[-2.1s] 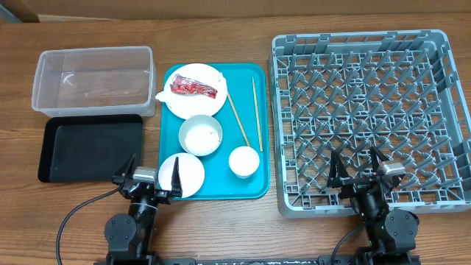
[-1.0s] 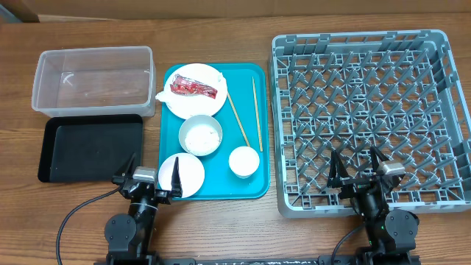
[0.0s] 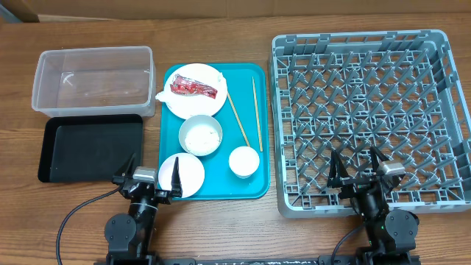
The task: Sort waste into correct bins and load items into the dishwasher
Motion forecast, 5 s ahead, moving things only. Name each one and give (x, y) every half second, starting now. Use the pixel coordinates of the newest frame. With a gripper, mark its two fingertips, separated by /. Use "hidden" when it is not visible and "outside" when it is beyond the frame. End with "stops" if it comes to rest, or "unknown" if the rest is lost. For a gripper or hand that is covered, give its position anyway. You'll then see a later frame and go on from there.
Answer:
robot's left gripper: (136, 154)/(176, 159) (136, 154)/(176, 159) (136, 154)/(176, 159) (135, 151)/(175, 157) (127, 147)/(171, 153) (122, 111)/(168, 120) (124, 60)/(167, 67) (163, 52)/(200, 58) (170, 80)/(202, 71) (175, 100)/(202, 84) (192, 98)/(192, 98)
robot's right gripper: (333, 152)/(371, 145) (333, 151)/(371, 145) (333, 151)/(371, 145) (335, 150)/(373, 143) (342, 149)/(386, 140) (349, 144)/(397, 132) (343, 121)/(389, 109) (323, 117)/(361, 105) (317, 122)/(353, 111) stops

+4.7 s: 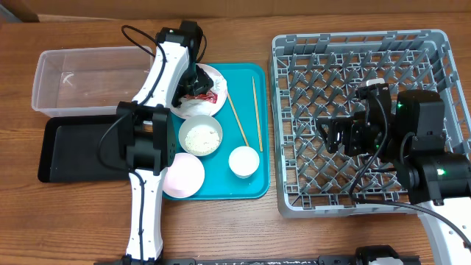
red wrapper: (197, 94) (195, 93) (183, 81) (147, 69) (121, 76) (129, 78) (137, 80) stops
white paper napkin: (194, 91) (192, 91) (181, 81) (147, 70) (117, 77) (115, 82) (113, 87) stops
grey bowl: (200, 135) (200, 135) (200, 135) (200, 135) (200, 135) (200, 135) (200, 135) (200, 135) (200, 135) (199, 135) (190, 131)
white rice: (201, 139) (201, 139) (201, 139) (201, 139) (201, 139) (201, 139) (201, 139) (201, 139) (201, 139) (200, 139) (189, 136)
robot's left gripper: (180, 105)/(202, 92) (191, 101)/(191, 100) (182, 68)/(182, 68) (127, 59)/(127, 59) (100, 85)/(132, 72) (92, 67)/(127, 54) (143, 81)/(180, 76) (207, 115)/(230, 116) (208, 135)/(225, 136) (219, 139)/(222, 139) (217, 128)/(217, 128)

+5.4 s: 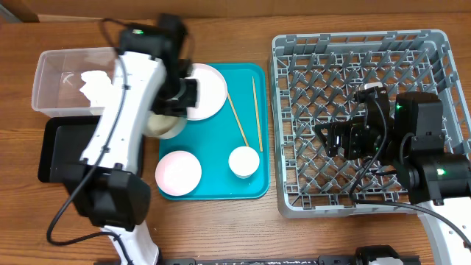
grey bowl: (165, 119) (124, 130) (119, 130) (116, 127) (113, 122) (113, 126) (112, 130) (102, 116) (147, 106) (193, 118) (200, 127)
white rice: (162, 121) (118, 133) (113, 148) (110, 156) stops
robot's left gripper: (184, 117)/(184, 117) (137, 119)/(137, 118) (109, 121)/(109, 121) (102, 113)/(102, 113) (98, 110)/(98, 110) (100, 113)/(100, 113) (100, 115)/(100, 115) (101, 102)/(101, 102) (165, 100)/(165, 100) (218, 123)/(218, 123) (216, 140)/(216, 140)

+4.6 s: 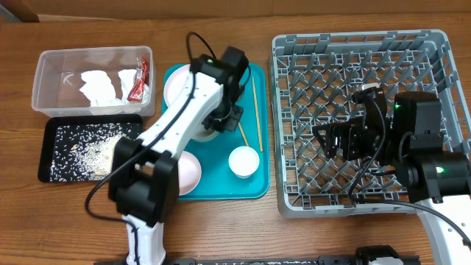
grey bowl: (202, 121) (200, 129) (199, 135) stops
white cup: (244, 162) (244, 162) (244, 162) (244, 162) (244, 162) (249, 156) (248, 148) (247, 140) (251, 115) (255, 87) (255, 87)
robot's left gripper: (219, 129)/(219, 129) (215, 139)/(217, 140) (207, 132)/(223, 137) (220, 124)/(237, 130) (232, 145)/(247, 150) (235, 149)/(238, 150) (236, 151)/(239, 152) (232, 150)/(232, 150) (240, 104)/(240, 104) (244, 95)/(244, 95) (244, 94)/(244, 94)
robot's right gripper: (314, 131)/(347, 120) (314, 131)/(347, 120) (314, 131)/(347, 120) (314, 131)/(347, 120) (312, 130)/(345, 120) (311, 130)/(343, 121) (311, 130)/(343, 121) (306, 126)/(336, 115) (282, 101)/(302, 90) (272, 103)/(275, 85) (260, 108)/(262, 87)

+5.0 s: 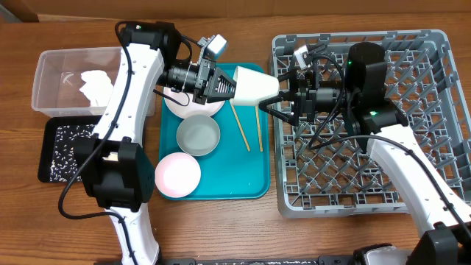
white cup: (255, 87) (260, 89) (269, 89) (281, 94) (304, 122) (309, 163) (307, 188) (302, 191) stops
robot's left gripper: (244, 94)/(244, 94) (250, 96)/(251, 96) (246, 97)/(251, 91) (222, 87)/(229, 80) (208, 91)/(222, 85) (202, 94)/(219, 90) (200, 95)/(217, 92) (196, 94)/(214, 90) (154, 68)/(178, 66) (127, 67)/(157, 64) (109, 68)/(154, 61)
robot's right gripper: (260, 108)/(262, 87) (260, 101)/(261, 85) (258, 103)/(259, 89) (283, 94)/(290, 93) (311, 126)/(328, 131) (315, 169)/(338, 176) (299, 181)/(326, 186) (285, 160)/(321, 166) (245, 110)/(275, 113) (219, 128)/(238, 129) (219, 132)/(228, 132)

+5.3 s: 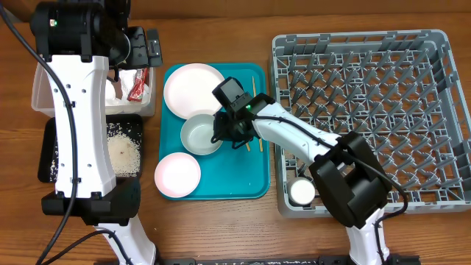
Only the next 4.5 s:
grey bowl: (202, 134) (240, 93) (304, 32) (324, 40) (314, 50) (317, 47) stops
robot's right gripper: (222, 134)/(224, 134) (249, 108)/(249, 108) (333, 36)/(333, 36) (334, 37)/(334, 37) (327, 46)/(327, 46) (310, 56)/(318, 47) (283, 68)/(297, 54) (347, 21)/(374, 26) (340, 37)/(355, 44) (329, 52)/(338, 57)

